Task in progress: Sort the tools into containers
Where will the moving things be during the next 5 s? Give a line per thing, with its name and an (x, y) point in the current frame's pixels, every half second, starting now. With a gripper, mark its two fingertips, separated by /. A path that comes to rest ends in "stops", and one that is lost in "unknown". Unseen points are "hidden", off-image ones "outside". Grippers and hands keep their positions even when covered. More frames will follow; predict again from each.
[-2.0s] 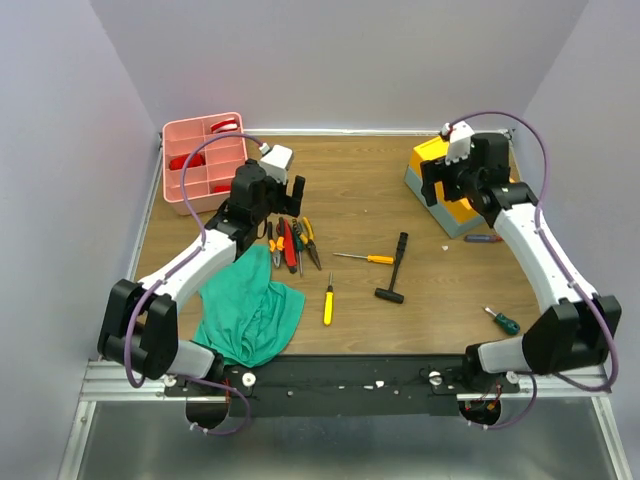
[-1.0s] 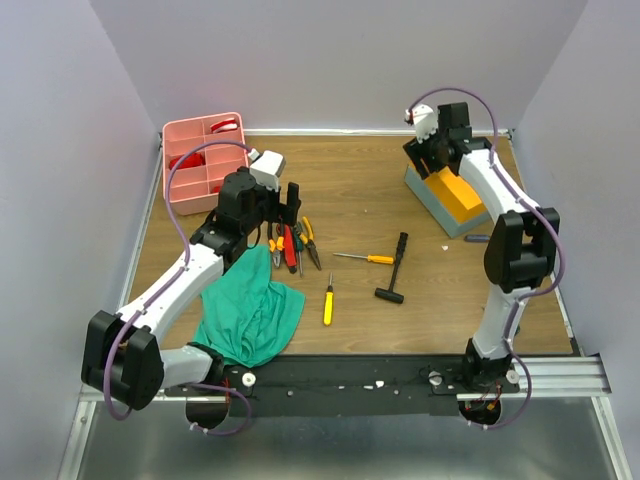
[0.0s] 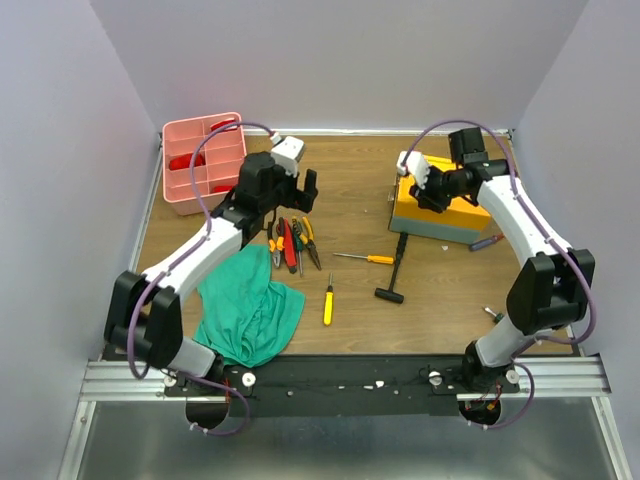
yellow and teal drawer cabinet: (441, 198) (441, 197) (441, 197) (439, 191) (433, 187) stops
upper transparent drawer: (418, 188) (418, 188) (418, 188) (414, 185) (409, 183) (409, 182) (407, 182) (391, 184) (370, 185) stops
robot's left gripper: (288, 178)/(317, 191) (323, 168)/(349, 176) (348, 159)/(372, 163) (348, 185)/(373, 189) (354, 187)/(379, 191) (361, 183)/(385, 184) (364, 181)/(389, 180) (337, 182)/(365, 183) (310, 183)/(340, 185) (305, 124)/(336, 127) (272, 142)/(303, 141)
robot's right gripper: (420, 205)/(422, 196) (467, 163)/(491, 156) (474, 187)/(498, 190) (465, 165)/(479, 167) (446, 136)/(466, 138) (465, 128)/(491, 127) (427, 188)/(448, 181) (433, 186)/(456, 177) (435, 181)/(458, 173) (409, 214)/(419, 192) (377, 270)/(376, 253)

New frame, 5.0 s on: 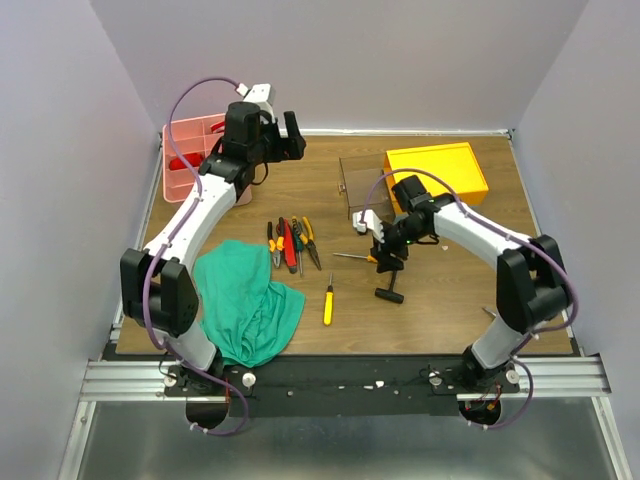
orange-handled screwdriver: (368, 258) (367, 257) (364, 216) (360, 174) (371, 189) (369, 196) stops
blue and red screwdriver: hidden hidden (491, 241) (491, 241) (491, 241) (491, 241) (491, 241) (491, 241) (502, 219) (424, 175) (372, 157)
robot's left gripper: (272, 142)/(303, 141) (265, 145)/(296, 144) (248, 157)/(280, 165) (236, 176)/(268, 178) (229, 173)/(260, 174) (228, 178)/(259, 178) (217, 183)/(249, 183) (208, 190)/(240, 193) (213, 171)/(245, 175) (226, 168)/(258, 172) (221, 171)/(254, 176)
robot's right gripper: (377, 270)/(376, 253) (377, 257)/(377, 256) (373, 218)/(373, 218) (366, 177)/(366, 177) (381, 182)/(395, 163) (494, 195)/(520, 199) (499, 222)/(514, 235) (493, 234)/(503, 242) (505, 223)/(505, 223) (428, 155)/(428, 155) (364, 150)/(364, 150)

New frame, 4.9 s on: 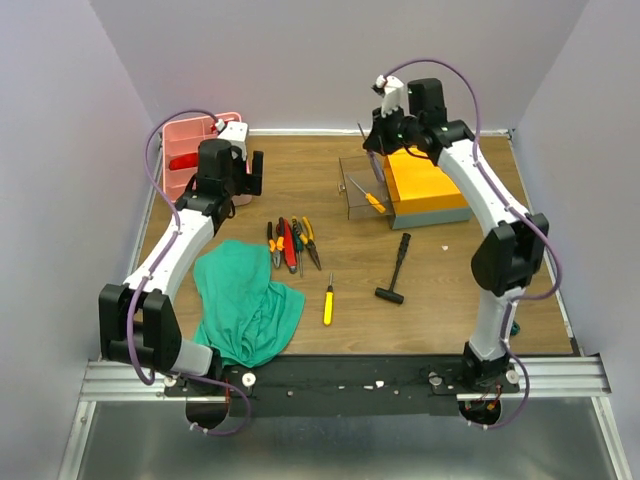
blue and red screwdriver: (372, 157) hidden hidden (375, 196) stops
yellow-handled screwdriver: (329, 301) (329, 301) (329, 301) (329, 301) (329, 301) (334, 302) (309, 202) (326, 166) (353, 174) (371, 171) (375, 170)
robot's left gripper: (222, 171)/(255, 175) (220, 174)/(253, 177) (217, 168)/(250, 170) (206, 172)/(240, 173) (186, 185)/(220, 183) (184, 189)/(218, 185) (193, 188)/(225, 181) (200, 188)/(230, 179) (200, 189)/(230, 179) (202, 186)/(232, 177) (204, 177)/(233, 168)
robot's right gripper: (366, 145)/(366, 145) (364, 180)/(376, 167) (349, 246)/(342, 227) (335, 279)/(319, 266) (345, 292)/(329, 284) (335, 298)/(331, 296) (300, 212)/(300, 212) (344, 152)/(344, 152) (361, 180)/(361, 180) (400, 213)/(414, 196) (494, 298)/(511, 285)

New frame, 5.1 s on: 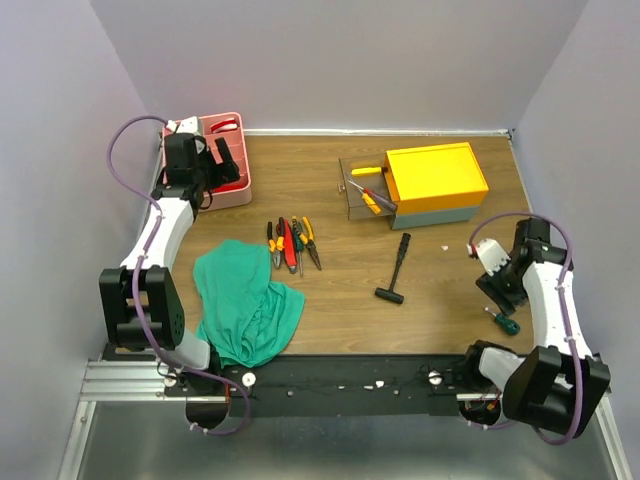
stubby green screwdriver: (503, 321) hidden hidden (416, 190) (379, 171) (387, 192) stops
long green screwdriver: (298, 246) (298, 246) (298, 246) (298, 246) (298, 246) (298, 246) (299, 244) (299, 243) (300, 242) (299, 235) (339, 195)
robot's left gripper: (208, 175)/(237, 167) (233, 167)/(264, 166) (233, 167)/(264, 167) (240, 185)/(271, 185) (257, 195)/(286, 194) (288, 217)/(290, 217) (309, 235)/(311, 235) (293, 229)/(308, 231) (295, 224)/(306, 225) (295, 221)/(304, 222) (332, 140)/(341, 140)
robot's right gripper: (506, 313)/(523, 299) (506, 339)/(521, 325) (507, 299)/(513, 292) (400, 191)/(406, 185) (368, 183)/(383, 176) (376, 173)/(393, 163) (377, 186)/(394, 176) (378, 190)/(394, 180) (378, 190)/(394, 180) (380, 191)/(396, 180) (396, 187)/(414, 175)

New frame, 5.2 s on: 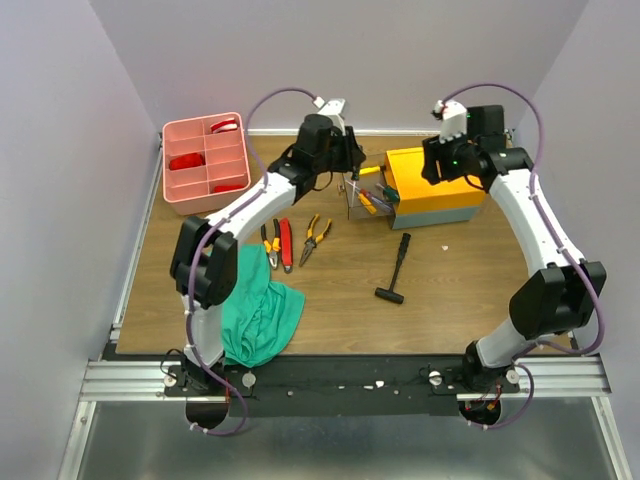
upper transparent drawer: (367, 186) (367, 186) (367, 186) (367, 186) (367, 186) (375, 185) (394, 183) (409, 181) (413, 181) stops
orange-handled screwdriver: (362, 197) (362, 197) (362, 197) (362, 198) (362, 198) (369, 197) (379, 196) hidden hidden hidden hidden
blue and red screwdriver: (371, 198) (371, 198) (371, 198) (373, 197) (375, 196) (381, 195) (390, 194) hidden hidden hidden hidden
yellow-handled screwdriver: (375, 170) (375, 170) (375, 170) (375, 170) (375, 170) (382, 169) (392, 168) hidden hidden hidden hidden
stubby green screwdriver: (387, 192) (387, 192) (387, 192) (387, 192) (387, 192) (393, 192) (401, 191) hidden hidden hidden hidden
long green screwdriver: (355, 178) (366, 169) (362, 175) (366, 182) (369, 185) (376, 184) (386, 183) hidden hidden hidden hidden
robot's left gripper: (356, 155)/(364, 155) (370, 145)/(378, 146) (363, 155)/(371, 158) (344, 148)/(366, 156) (323, 178)/(323, 178) (346, 177)/(346, 177) (372, 174)/(372, 174) (385, 172)/(385, 172) (374, 180)/(385, 184) (361, 185)/(380, 188) (361, 199)/(381, 202)
robot's right gripper: (422, 174)/(440, 167) (430, 185)/(449, 179) (429, 191)/(448, 185) (462, 167)/(483, 165) (496, 163)/(496, 163) (483, 176)/(483, 176) (480, 182)/(480, 182) (483, 194)/(483, 194) (509, 184)/(509, 184) (472, 155)/(472, 155) (458, 177)/(459, 177)

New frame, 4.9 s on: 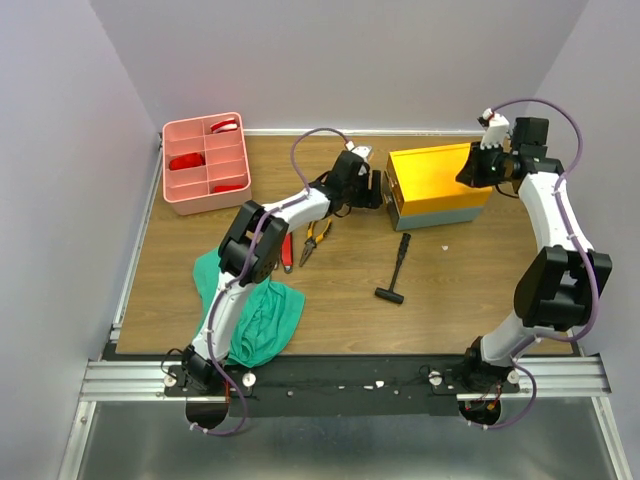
lower transparent drawer: (413, 200) (414, 200) (415, 199) (416, 199) (416, 199) (416, 199) (416, 199) (411, 199) (394, 201) (376, 202) (363, 206)
robot's left gripper: (361, 197)/(381, 200) (365, 199)/(385, 202) (372, 194)/(393, 198) (372, 195)/(393, 200) (376, 186)/(396, 190) (363, 197)/(380, 199) (372, 187)/(389, 189) (371, 193)/(389, 196) (367, 193)/(387, 195) (333, 194)/(356, 198) (303, 192)/(329, 200)

